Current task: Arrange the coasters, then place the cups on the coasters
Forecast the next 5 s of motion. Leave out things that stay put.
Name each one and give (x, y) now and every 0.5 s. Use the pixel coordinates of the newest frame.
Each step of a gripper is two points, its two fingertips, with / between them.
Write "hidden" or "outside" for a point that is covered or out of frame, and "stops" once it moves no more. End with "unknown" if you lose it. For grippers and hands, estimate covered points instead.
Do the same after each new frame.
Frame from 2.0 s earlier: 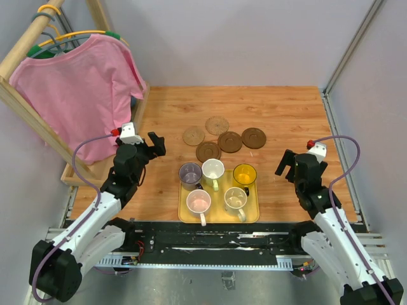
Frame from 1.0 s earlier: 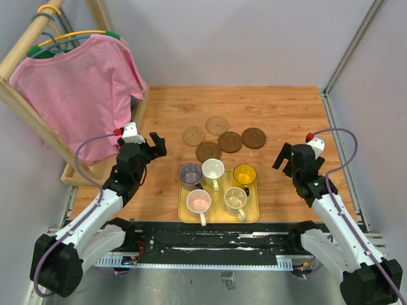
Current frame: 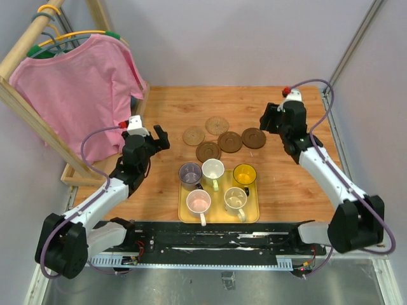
light woven coaster: (193, 136) (193, 136) (193, 136) (193, 136) (193, 136) (190, 133) (180, 128) (179, 123) stops
light woven coaster: (217, 125) (217, 125) (217, 125) (217, 125) (217, 125) (221, 124) (236, 119) (261, 117) (267, 121) stops
robot's left gripper: (144, 136)/(166, 132) (155, 126)/(176, 123) (173, 123)/(189, 121) (190, 129)/(190, 129) (194, 133)/(195, 133) (193, 136)/(193, 136) (179, 128)/(179, 128) (179, 123)/(179, 123) (180, 123)/(180, 123) (183, 108)/(183, 108) (210, 126)/(210, 126)
robot's right gripper: (262, 119)/(273, 120) (242, 112)/(242, 112) (230, 109)/(230, 109) (216, 116)/(216, 116) (215, 122)/(216, 122) (216, 126)/(216, 126) (235, 119)/(235, 119) (262, 119)/(262, 119) (265, 121)/(266, 121) (264, 113)/(269, 114) (256, 129)/(256, 129)

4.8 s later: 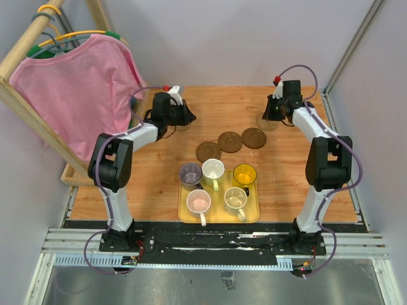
dark wooden coaster: (209, 152) (209, 152) (209, 152) (209, 152) (209, 152) (209, 152) (209, 152) (209, 152) (209, 152) (207, 152) (199, 136)
dark wooden coaster: (230, 142) (230, 142) (230, 142) (231, 141) (229, 135) (224, 127) stops
dark wooden coaster: (254, 138) (254, 138) (254, 138) (253, 134) (250, 127) (247, 124) stops
robot's left gripper: (196, 117)/(196, 117) (224, 132)/(224, 132) (233, 142)/(233, 142) (236, 140)/(236, 140) (228, 131)/(228, 131) (222, 123)/(222, 123) (221, 123)/(221, 123) (211, 116)/(211, 116) (206, 153)/(206, 153) (204, 150)/(205, 151) (195, 133)/(195, 133)
robot's right gripper: (262, 118)/(263, 118) (255, 133)/(255, 133) (253, 139)/(254, 139) (249, 133)/(250, 133) (246, 127)/(246, 127) (243, 123)/(243, 123) (243, 121)/(243, 121) (243, 111)/(244, 111) (255, 128)/(255, 128) (256, 130)/(256, 130) (254, 133)/(254, 133)

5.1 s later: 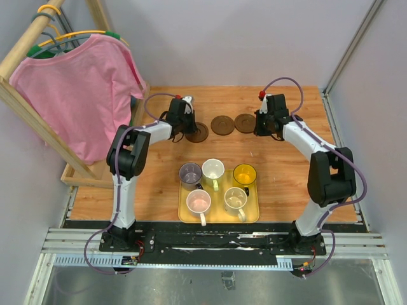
dark wooden coaster: (196, 132) (198, 126) (195, 123) (196, 122) stops
robot's left gripper: (197, 129)/(197, 129) (199, 123)/(199, 123) (193, 120)/(193, 120) (197, 118)/(197, 118) (196, 124)/(197, 124) (193, 120)/(193, 120) (188, 129)/(188, 129) (190, 135)/(190, 135) (193, 130)/(193, 130) (192, 133)/(192, 133) (190, 134)/(190, 134)
robot's right gripper: (254, 133)/(254, 133) (252, 136)/(253, 136) (247, 121)/(248, 121) (237, 119)/(238, 119) (224, 122)/(225, 122) (222, 127)/(222, 126) (218, 122)/(219, 122) (217, 119)/(218, 119) (220, 111)/(221, 111) (237, 128)/(238, 128) (244, 132)/(245, 132)

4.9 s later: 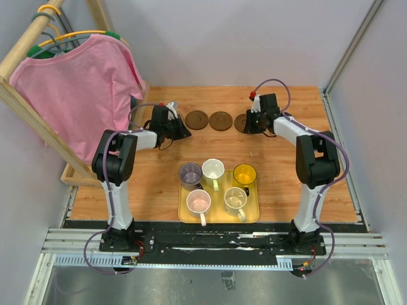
robot's left gripper: (190, 134)/(190, 134) (187, 131)/(187, 131) (180, 130)/(180, 130) (180, 130)/(180, 130) (179, 128)/(179, 128) stops
robot's right gripper: (244, 132)/(245, 132) (245, 137)/(247, 137) (245, 133)/(246, 133) (246, 134)/(247, 134) (265, 110)/(266, 110) (269, 117)/(270, 117) (268, 115)/(269, 116) (270, 121)/(271, 121) (270, 118)/(271, 119) stops

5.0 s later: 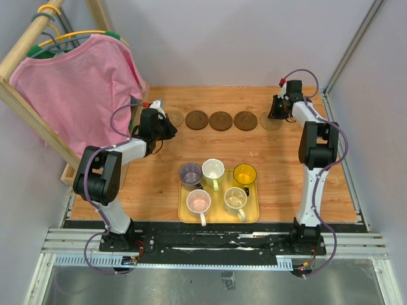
robot's left gripper: (176, 130)/(176, 130) (175, 126)/(175, 125) (169, 126)/(174, 126) (163, 131)/(179, 130) (164, 147)/(182, 147) (164, 155)/(182, 156) (164, 157)/(182, 157) (164, 157)/(182, 157) (164, 158)/(182, 158) stops
robot's right gripper: (268, 117)/(270, 117) (273, 100)/(277, 100) (276, 121)/(287, 122) (274, 144)/(293, 145) (250, 170)/(268, 168) (249, 185)/(262, 184) (243, 190)/(255, 187) (239, 195)/(251, 192) (244, 193)/(253, 191) (244, 196)/(252, 194) (243, 192)/(251, 190)

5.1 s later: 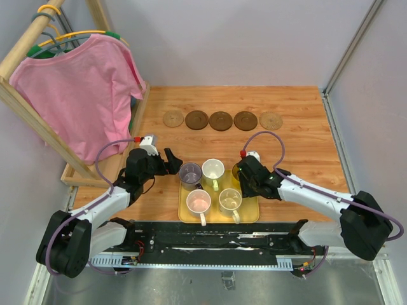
yellow glass cup: (243, 175) (244, 173) (245, 170) (247, 163) (266, 127) (275, 110) (278, 105) (276, 109) (275, 111) stops
robot's left gripper: (164, 161)/(182, 161) (164, 161)/(182, 161) (164, 161)/(182, 161) (164, 161)/(181, 161) (165, 153)/(183, 152) (164, 137)/(183, 135) stops
robot's right gripper: (243, 192)/(251, 190) (246, 191)/(249, 190) (246, 190)/(249, 190) (248, 180)/(251, 179) (267, 144)/(270, 143) (275, 123)/(278, 123) (275, 119)/(278, 120) (273, 124)/(276, 124) stops

